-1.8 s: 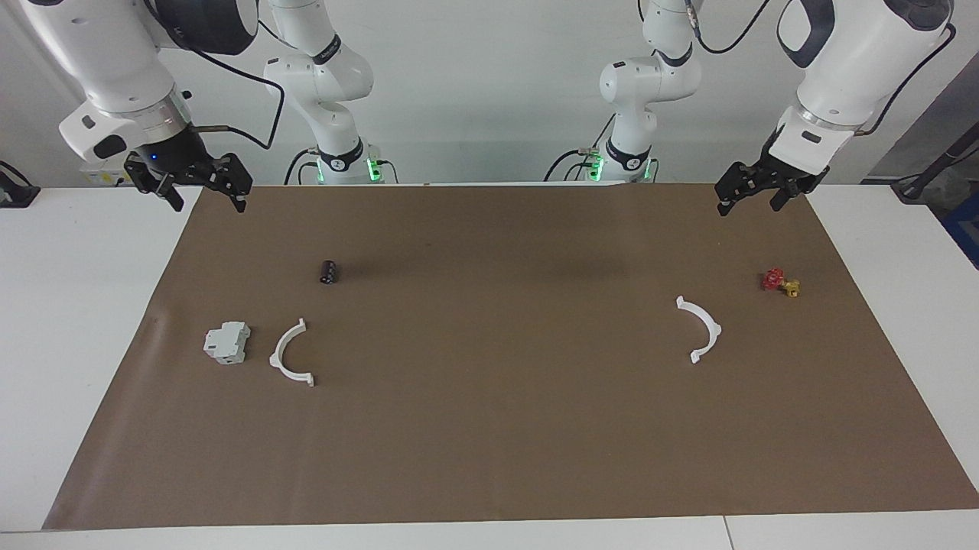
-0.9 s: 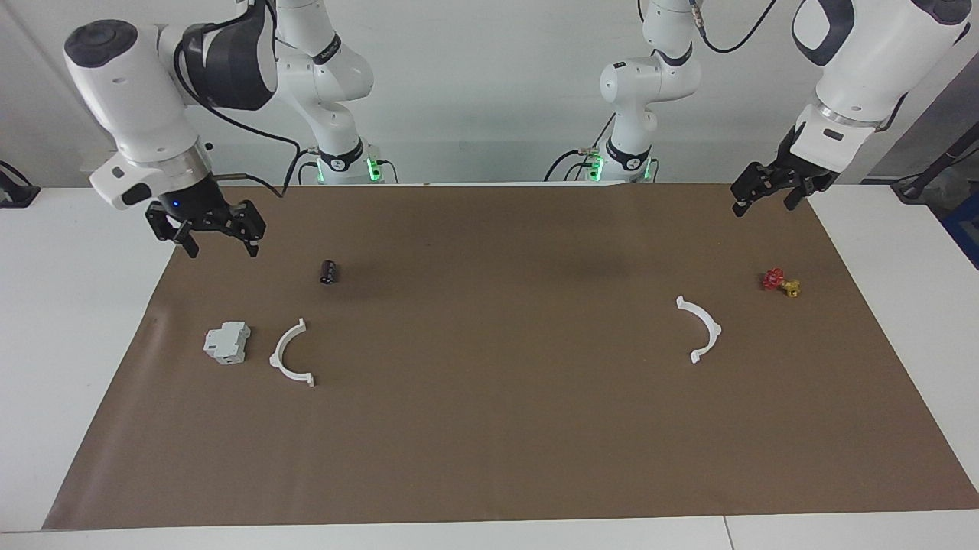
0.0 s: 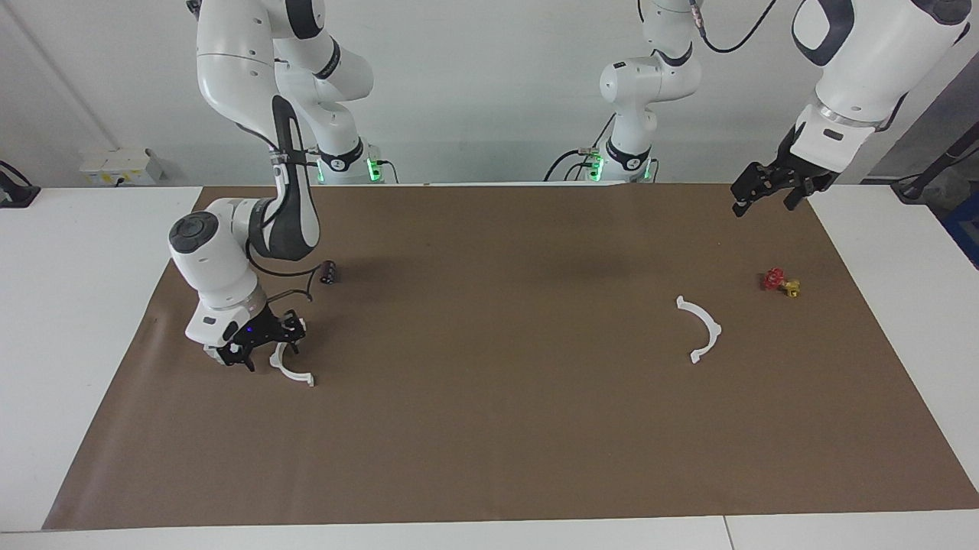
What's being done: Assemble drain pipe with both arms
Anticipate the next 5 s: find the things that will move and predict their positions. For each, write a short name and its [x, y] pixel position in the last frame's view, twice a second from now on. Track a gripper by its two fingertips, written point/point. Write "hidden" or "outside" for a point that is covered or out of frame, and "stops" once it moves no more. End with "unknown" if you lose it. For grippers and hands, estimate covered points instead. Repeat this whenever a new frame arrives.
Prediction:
white half-ring pipe clamp: [291, 353] [297, 348] [369, 340] [441, 332] [489, 328] [500, 324] stops
robot's left gripper: [742, 211]/[790, 205] [742, 211]/[790, 205] [742, 211]/[790, 205] [742, 211]/[790, 205] [742, 211]/[790, 205] [742, 211]/[790, 205] [742, 211]/[790, 205] [742, 211]/[790, 205] [740, 209]/[788, 202] [725, 263]/[769, 256] [715, 301]/[752, 292]
robot's right gripper: [252, 368]/[294, 351] [272, 365]/[282, 361] [323, 355]/[333, 354] [428, 332]/[438, 331] [473, 329]/[482, 328] [481, 328]/[490, 327] [441, 327]/[481, 327] [324, 300]/[372, 303] [224, 287]/[273, 288] [182, 240]/[237, 242] [166, 212]/[225, 215]

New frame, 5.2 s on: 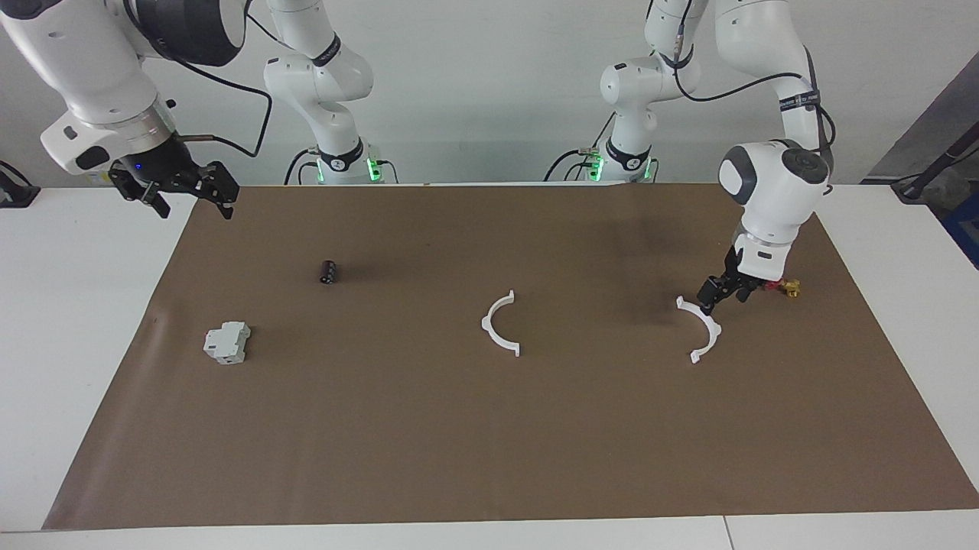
white half-ring pipe clamp: [701, 328] [701, 328] [701, 328] [698, 333] [646, 335] [573, 333] [544, 332] [539, 330] [536, 326] stops
robot's left gripper: [709, 314]/[741, 301] [702, 326]/[732, 313] [698, 331]/[728, 317] [706, 330]/[714, 327] [653, 330]/[659, 327] [564, 317]/[570, 314] [558, 331]/[564, 327] [548, 326]/[554, 323] [542, 321]/[548, 318] stops

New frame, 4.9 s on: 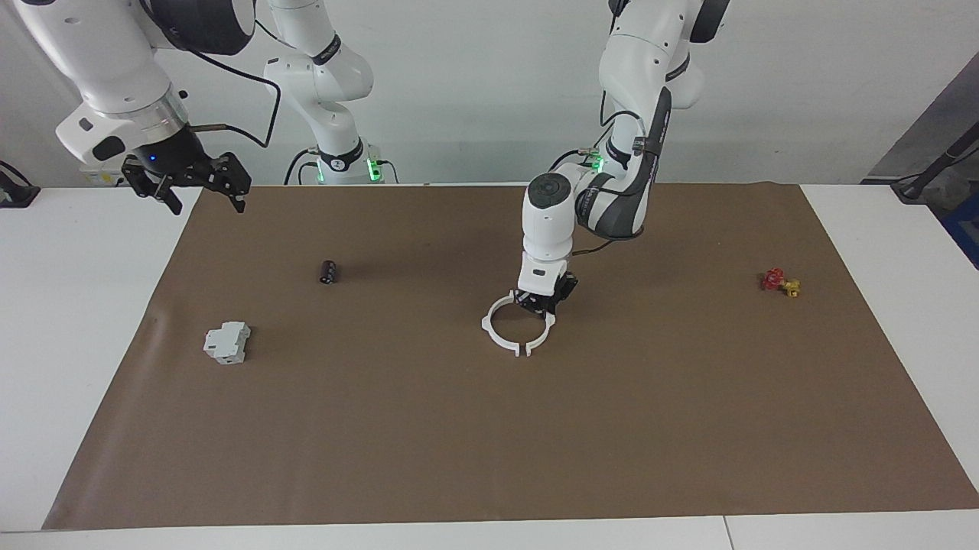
robot's left gripper: [542, 318]/[549, 315] [540, 317]/[546, 314] [537, 317]/[544, 314] [536, 317]/[545, 313] [523, 317]/[557, 302] [559, 297]/[597, 280] [686, 240]/[732, 231] [731, 235]/[779, 231] [716, 240]/[762, 238] [716, 239]/[763, 239] [725, 211]/[773, 211]

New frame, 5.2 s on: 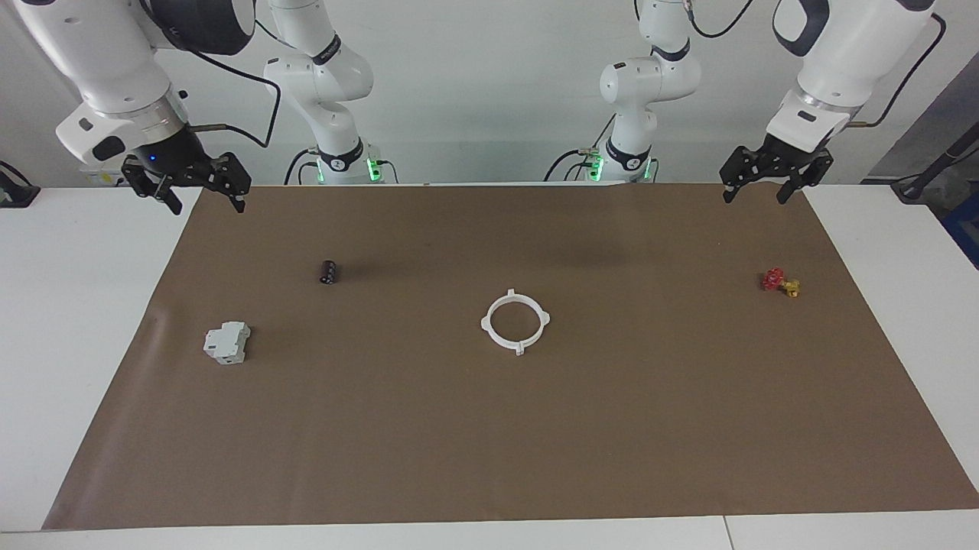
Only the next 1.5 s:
robot's left gripper: [732, 197]/[782, 198] [753, 178]/[806, 179] [743, 189]/[795, 190] [745, 187]/[796, 187]

